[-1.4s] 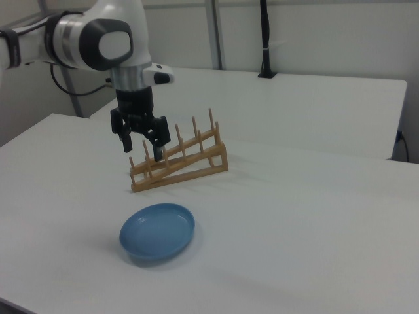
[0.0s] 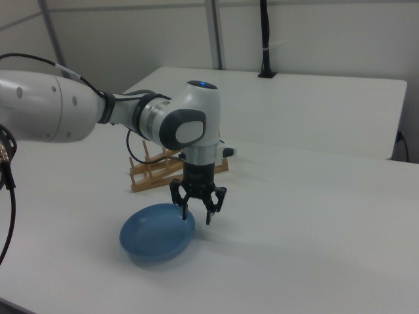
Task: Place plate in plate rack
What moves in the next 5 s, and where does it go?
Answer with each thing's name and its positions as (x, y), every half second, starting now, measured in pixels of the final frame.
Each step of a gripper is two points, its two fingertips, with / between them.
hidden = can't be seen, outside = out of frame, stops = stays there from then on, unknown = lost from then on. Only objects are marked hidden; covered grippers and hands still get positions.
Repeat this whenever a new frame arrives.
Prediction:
blue plate: (157, 232) (159, 232) (162, 219) (164, 202) (171, 152) (172, 127) (169, 117) (166, 115) (164, 127) (161, 139) (154, 146)
gripper: (209, 223)/(187, 219) (205, 233)/(190, 230) (197, 230)/(195, 229) (201, 201)/(199, 201) (205, 145)/(203, 145) (202, 99)/(200, 100) (189, 89)/(188, 90) (177, 96)/(176, 96) (171, 107)/(170, 107) (171, 113)/(167, 117) (159, 123)/(141, 130)

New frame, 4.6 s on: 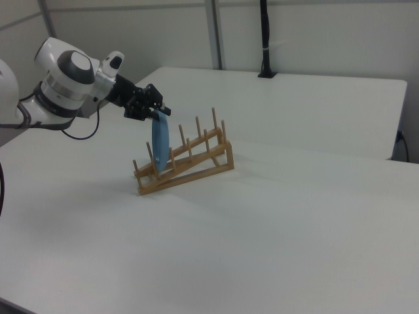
blue plate: (160, 141) (153, 147) (146, 153) (145, 154) (146, 154) (149, 150) (153, 146) (156, 141) (161, 141) stops
gripper: (171, 113)/(164, 119) (157, 124)/(138, 129) (136, 162)/(115, 157) (148, 160)/(126, 154) (128, 162)/(106, 154) (110, 167)/(96, 155) (122, 159)/(114, 145) (146, 143)/(138, 128) (166, 137)/(158, 121) (162, 142)/(152, 128) (144, 150)/(125, 142)

